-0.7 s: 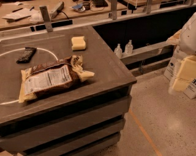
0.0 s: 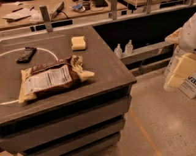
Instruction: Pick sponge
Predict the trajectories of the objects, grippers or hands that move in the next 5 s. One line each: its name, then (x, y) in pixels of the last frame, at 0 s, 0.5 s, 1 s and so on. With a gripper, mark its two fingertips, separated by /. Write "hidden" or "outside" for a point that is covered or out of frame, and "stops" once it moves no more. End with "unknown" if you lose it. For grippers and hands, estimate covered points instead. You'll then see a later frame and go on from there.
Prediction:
brown chip bag: (53, 79) (53, 79) (53, 79) (53, 79) (53, 79) (53, 79) (53, 79) (53, 79) (52, 77) (51, 76) (51, 75)
robot gripper: (167, 88)/(166, 40) (151, 73)/(160, 33) (134, 59)/(150, 27) (119, 55)/(138, 28) (111, 53)/(131, 29) (104, 54)/(124, 29) (92, 55)/(111, 31) (83, 56)/(104, 33) (75, 53)/(97, 34) (68, 51)/(92, 34) (64, 51)/(87, 34)

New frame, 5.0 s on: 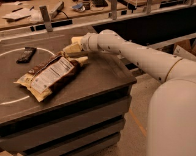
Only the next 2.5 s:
yellow sponge: (79, 43) (78, 43) (77, 43) (74, 42) (72, 42) (63, 30)
robot gripper: (64, 51)/(87, 34) (65, 51)/(83, 38) (65, 50)/(80, 39) (66, 49)/(77, 39) (67, 47)/(74, 39) (60, 36)/(66, 27)

